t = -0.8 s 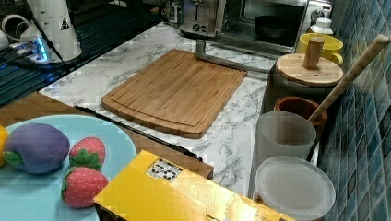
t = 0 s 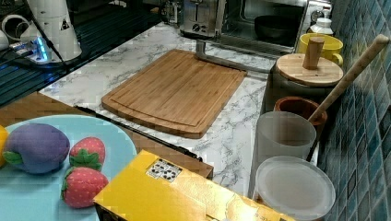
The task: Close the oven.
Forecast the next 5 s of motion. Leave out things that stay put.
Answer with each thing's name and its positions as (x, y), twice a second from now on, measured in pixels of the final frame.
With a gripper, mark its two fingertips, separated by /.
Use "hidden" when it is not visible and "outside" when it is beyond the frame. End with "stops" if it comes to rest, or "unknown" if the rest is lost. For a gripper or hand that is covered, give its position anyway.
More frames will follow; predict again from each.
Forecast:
robot gripper: outside outside (215, 26)/(227, 28) (216, 33)/(228, 36) (217, 45)/(229, 48) (219, 58)/(231, 60) (220, 64)/(232, 67) (221, 62)/(233, 63) (222, 59)/(234, 60) (222, 57)/(234, 58) (221, 56)/(233, 57)

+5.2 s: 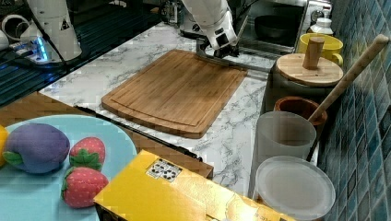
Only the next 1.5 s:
toaster oven door: (241, 57) (244, 49) (248, 41) (251, 33)
robot gripper: (221, 56)/(233, 56) (227, 47)/(236, 47) (233, 37)/(240, 38) (241, 26)/(246, 27)

